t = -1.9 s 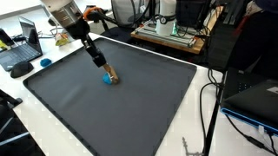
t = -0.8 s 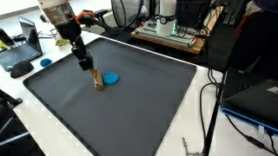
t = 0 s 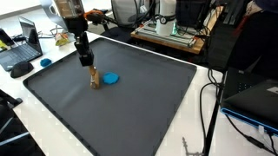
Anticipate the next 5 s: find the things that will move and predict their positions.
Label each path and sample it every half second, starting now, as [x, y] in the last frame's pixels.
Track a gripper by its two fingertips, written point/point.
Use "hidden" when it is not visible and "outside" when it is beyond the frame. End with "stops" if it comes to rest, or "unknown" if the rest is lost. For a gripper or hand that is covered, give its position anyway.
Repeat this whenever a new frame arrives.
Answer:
wooden roller: [94, 78] [100, 73] [106, 71] [109, 72] [109, 72] [109, 72] [108, 72] [107, 72] [106, 74] [100, 76] [99, 77]
gripper: [89, 56]/[88, 61] [95, 52]/[95, 57] [101, 50]/[101, 55] [105, 51]/[106, 56] [104, 52]/[105, 57] [102, 52]/[103, 57] [100, 53]/[101, 57] [99, 53]/[100, 58] [98, 53]/[98, 58] [94, 55]/[94, 60] [91, 57]/[92, 62]

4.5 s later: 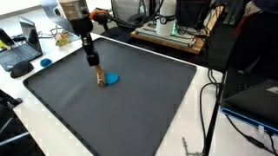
wooden roller: [100, 76] [98, 78] [97, 79] [98, 79] [99, 76] [103, 74] [107, 75] [108, 75] [110, 74] [112, 73] [113, 73]
gripper: [94, 56]/[94, 60] [91, 57]/[91, 62] [91, 58]/[92, 63] [94, 58]/[95, 63] [96, 55]/[97, 60] [101, 52]/[103, 56] [106, 54]/[108, 59] stops

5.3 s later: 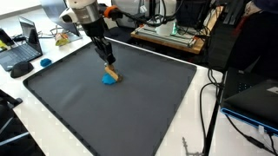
wooden roller: [113, 73] [114, 72] [116, 69] [118, 66] [114, 58] [110, 57] [106, 61] [106, 71] [106, 76] [105, 75] [103, 71]
gripper: [103, 54]/[108, 58] [104, 54]/[109, 58] [107, 52]/[112, 56] [108, 50]/[114, 53] [105, 36]/[110, 40] [102, 27]/[109, 30] [98, 32]/[104, 37] [103, 47]/[108, 54] [109, 55]/[113, 64] [111, 58]/[114, 67] [104, 51]/[108, 60]

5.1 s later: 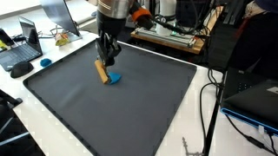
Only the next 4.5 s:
wooden roller: [103, 71] [103, 65] [96, 60] [85, 54] [76, 55] [78, 58] [88, 61] [92, 61] [94, 53] [99, 46]
gripper: [103, 49]/[107, 58] [93, 40]/[98, 46] [84, 37]/[88, 40] [77, 32]/[75, 33] [70, 32]/[64, 32] [74, 37]/[67, 38] [84, 43]/[78, 45] [87, 44]/[81, 46] [85, 33]/[82, 36] [96, 20]/[97, 23]

